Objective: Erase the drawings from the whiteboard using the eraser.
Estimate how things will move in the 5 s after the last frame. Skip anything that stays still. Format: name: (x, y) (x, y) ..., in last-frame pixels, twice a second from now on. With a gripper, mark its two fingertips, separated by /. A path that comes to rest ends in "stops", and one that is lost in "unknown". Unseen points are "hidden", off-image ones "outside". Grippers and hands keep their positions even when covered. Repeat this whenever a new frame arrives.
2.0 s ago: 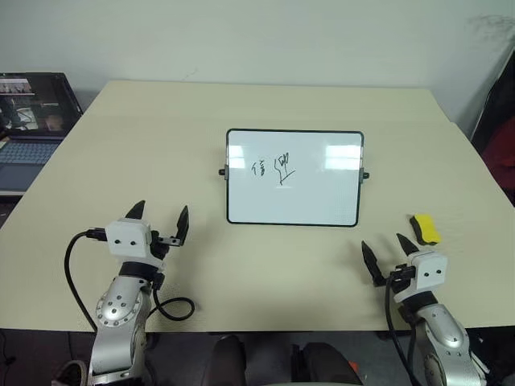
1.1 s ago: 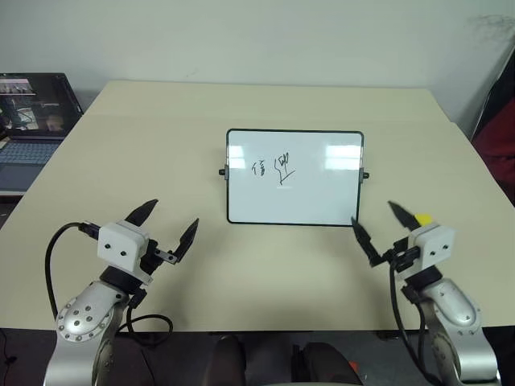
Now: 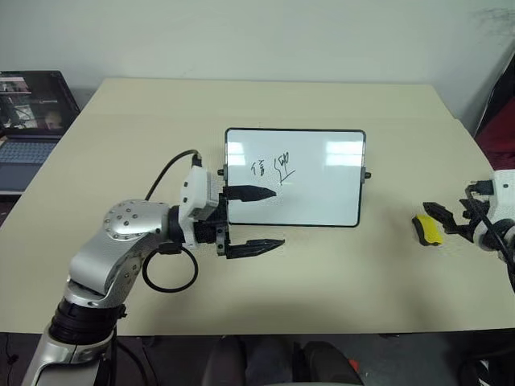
yellow and black eraser: (426, 229) (426, 229) (426, 229) (422, 225) (407, 189) (349, 192) (281, 156) (253, 152) (257, 159) (258, 183) (263, 157)
left gripper: (277, 194)/(285, 241) (285, 199)/(293, 248) (284, 197)/(295, 243) (277, 196)/(290, 240) (219, 176)/(246, 204) (176, 180)/(210, 198) (179, 174)/(211, 195) (184, 173)/(215, 196) (187, 175)/(216, 199) (191, 176)/(220, 201) (194, 176)/(221, 200)
right gripper: (423, 203)/(459, 199) (408, 222)/(435, 217) (409, 223)/(427, 217) (405, 216)/(421, 212) (391, 177)/(408, 174) (332, 182)/(348, 176) (265, 154)/(279, 142) (240, 151)/(255, 141) (245, 159)/(259, 150) (245, 183)/(258, 172) (249, 154)/(264, 145)

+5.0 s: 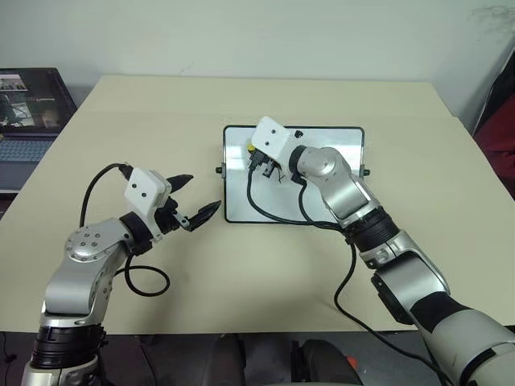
yellow and black eraser: (263, 157) (264, 157) (266, 157) (263, 164) (258, 190) (282, 194) (320, 226) (319, 196) (317, 165) (289, 142) (275, 183)
left gripper: (194, 176)/(221, 200) (195, 177)/(222, 201) (195, 179)/(223, 203) (199, 181)/(226, 206) (203, 182)/(229, 207) (204, 179)/(231, 204) stops
right gripper: (249, 154)/(264, 145) (251, 154)/(265, 145) (252, 154)/(266, 145) (250, 163)/(264, 152) (244, 191)/(258, 180) (265, 194)/(280, 181) (302, 225)/(317, 213) (301, 193)/(316, 182) (300, 162)/(315, 150) (276, 142)/(291, 132) (262, 183)/(277, 171)

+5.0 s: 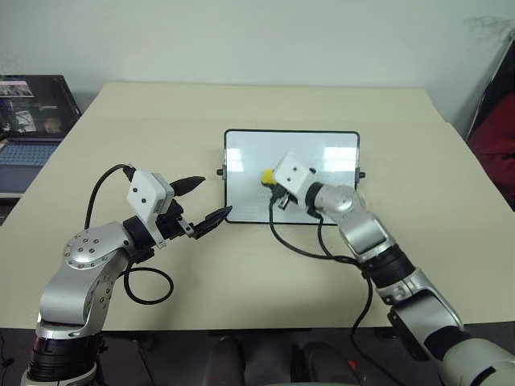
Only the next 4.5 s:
yellow and black eraser: (275, 183) (274, 181) (281, 155) (273, 176) (348, 209) (411, 221) (412, 220) (410, 224) stops
left gripper: (205, 178)/(233, 206) (203, 183)/(229, 207) (196, 185)/(223, 208) (201, 189)/(226, 213) (229, 187)/(252, 217) (249, 188)/(270, 220) (260, 199)/(276, 238) (296, 220)/(299, 271) (253, 204)/(268, 239) (198, 182)/(230, 198)
right gripper: (262, 183)/(277, 171) (260, 180)/(274, 168) (267, 155)/(282, 144) (258, 174)/(272, 162) (332, 203)/(348, 196) (398, 212)/(415, 207) (399, 211)/(416, 207) (396, 214)/(416, 211) (378, 215)/(407, 211) (354, 215)/(390, 211)

